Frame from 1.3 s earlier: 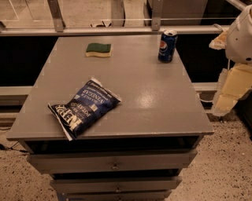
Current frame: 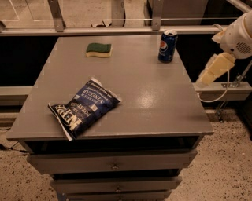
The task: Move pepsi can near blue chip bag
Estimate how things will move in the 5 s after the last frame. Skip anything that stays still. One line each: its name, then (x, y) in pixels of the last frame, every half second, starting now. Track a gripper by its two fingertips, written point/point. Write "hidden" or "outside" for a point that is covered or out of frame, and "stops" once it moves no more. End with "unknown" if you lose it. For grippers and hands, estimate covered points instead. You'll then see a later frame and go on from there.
blue Pepsi can: (167, 46) (167, 46) (167, 46) (167, 46) (167, 46) (167, 46) (167, 46) (168, 46) (167, 43) (165, 41) (161, 43)
robot gripper: (198, 84)/(213, 38) (190, 72)/(208, 35) (181, 60)/(203, 32) (174, 52)/(198, 30) (168, 52)/(191, 31) (162, 52)/(185, 32) (158, 49)/(174, 31) (160, 47)/(168, 36) (160, 43)/(164, 34) (158, 41)/(163, 32) (154, 42)/(159, 33)

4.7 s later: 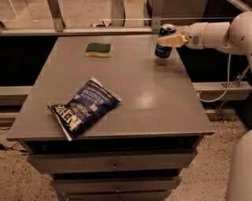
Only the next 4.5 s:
blue Pepsi can: (165, 41) (158, 43) (149, 46) (139, 61) (132, 70) (127, 74) (123, 75) (120, 76) (121, 79) (119, 78)
robot gripper: (158, 41)/(163, 32) (151, 43)/(156, 33) (141, 45)/(147, 35) (130, 61)/(136, 49) (123, 71)/(129, 58) (118, 76)/(124, 62) (114, 78)/(120, 63) (110, 81)/(120, 62) (108, 89)/(128, 57) (119, 88)/(140, 54)

